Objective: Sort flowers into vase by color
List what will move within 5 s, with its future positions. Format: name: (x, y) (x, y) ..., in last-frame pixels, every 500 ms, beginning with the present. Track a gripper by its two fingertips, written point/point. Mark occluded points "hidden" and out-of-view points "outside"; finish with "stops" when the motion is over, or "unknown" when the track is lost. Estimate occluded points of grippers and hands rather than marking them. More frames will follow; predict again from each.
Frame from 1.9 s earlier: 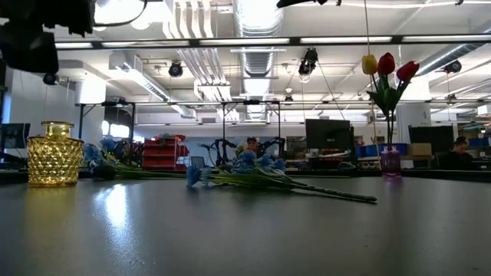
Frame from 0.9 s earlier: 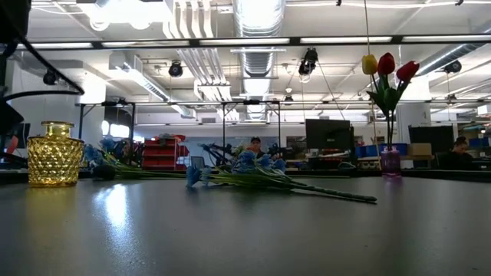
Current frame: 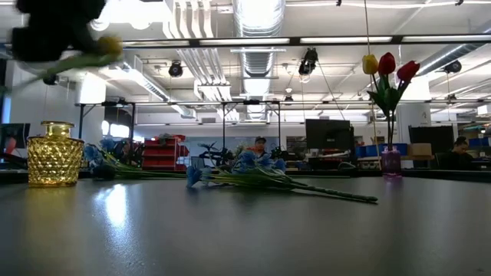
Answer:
yellow tulip: (68, 64) hidden hidden hidden (260, 23) (321, 60) (345, 77) (368, 94) (367, 89) (368, 94) (369, 102)
right gripper: outside outside outside outside outside (309, 48)/(314, 48) (334, 62)/(339, 62) (360, 77)/(364, 77) (357, 73)/(362, 73) (357, 77)/(362, 77) (358, 89)/(363, 89)

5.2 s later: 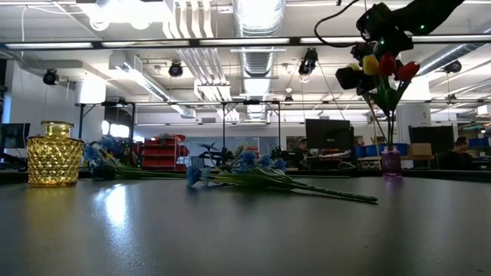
blue flower bunch: (269, 178) (269, 178) (269, 178) (269, 178) (269, 178) (269, 178) (269, 178) (269, 178) (258, 138) (241, 72) (224, 17)
left gripper: outside outside outside outside outside (178, 20)/(182, 6) (168, 38)/(172, 25) (154, 46)/(154, 31) (153, 35)/(147, 22) (158, 21)/(146, 15) (168, 10)/(153, 9)
right gripper: (358, 94)/(363, 94) (357, 94)/(365, 94) (354, 92)/(368, 90) (338, 76)/(353, 77) (303, 47)/(314, 55) (269, 17)/(275, 33) (251, 42)/(261, 58) (252, 112)/(271, 121) (250, 112)/(267, 116) (241, 60)/(251, 63) (234, 19)/(239, 21)

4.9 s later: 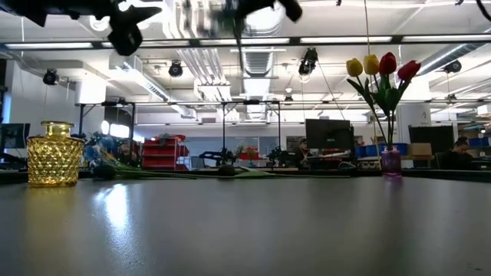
blue flower bunch: (227, 18) (214, 12) (206, 12) hidden (107, 20) (95, 32) (87, 41) (80, 51) (94, 54) (99, 58) (102, 59)
yellow glass vase: (54, 156) (54, 156) (54, 156) (54, 156) (54, 156) (54, 156) (46, 155) (25, 155) (17, 155) stops
left gripper: (162, 10)/(146, 9) (192, 11)/(184, 10) (209, 5)/(206, 4) outside (110, 35)/(107, 32) (92, 51)/(90, 48) (83, 62)/(80, 58) (75, 74)/(72, 69) (87, 63)/(83, 51) (49, 66)/(35, 64) (38, 73)/(18, 74)

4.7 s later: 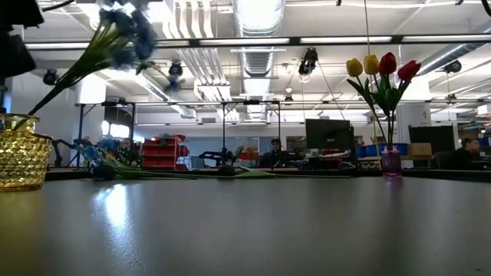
blue flower bunch: (101, 60) (103, 59) (104, 58) (104, 58) (104, 57) (95, 55) (83, 52) (79, 51) (79, 51) (62, 38) (48, 41)
left gripper: (34, 67)/(15, 69) (41, 76)/(20, 78) (46, 86)/(23, 87) (40, 101)/(24, 102) (33, 117)/(25, 117) (41, 103)/(34, 102) (51, 82)/(45, 79) (54, 72)/(55, 69) (52, 69)/(64, 67) (36, 65)/(45, 65) (25, 67)/(44, 66)

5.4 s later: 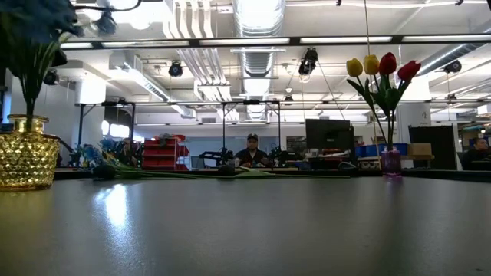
dark tulip: (272, 173) (272, 173) (272, 173) (272, 173) (272, 173) (241, 122) (193, 54) (154, 23) (159, 28) (124, 32) (64, 40)
right gripper: outside (209, 19)/(226, 30) (219, 116)/(228, 116) (246, 165)/(251, 162) (260, 176)/(263, 174) (230, 119)/(233, 119) (197, 55)/(201, 57) outside outside outside outside

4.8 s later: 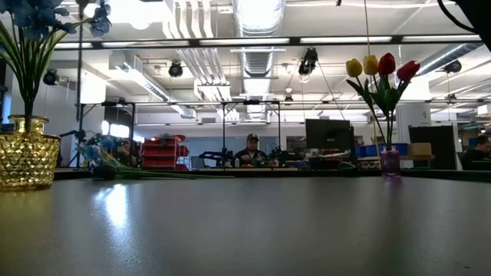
dark tulip: (81, 34) (51, 46) (42, 55) (35, 62) (32, 67) (48, 74) (59, 77) (58, 75) stops
right gripper: outside outside outside outside outside outside (188, 89)/(201, 95) (221, 155)/(229, 154) (229, 175)/(235, 174) (232, 176)/(236, 176) (239, 178)/(242, 177)

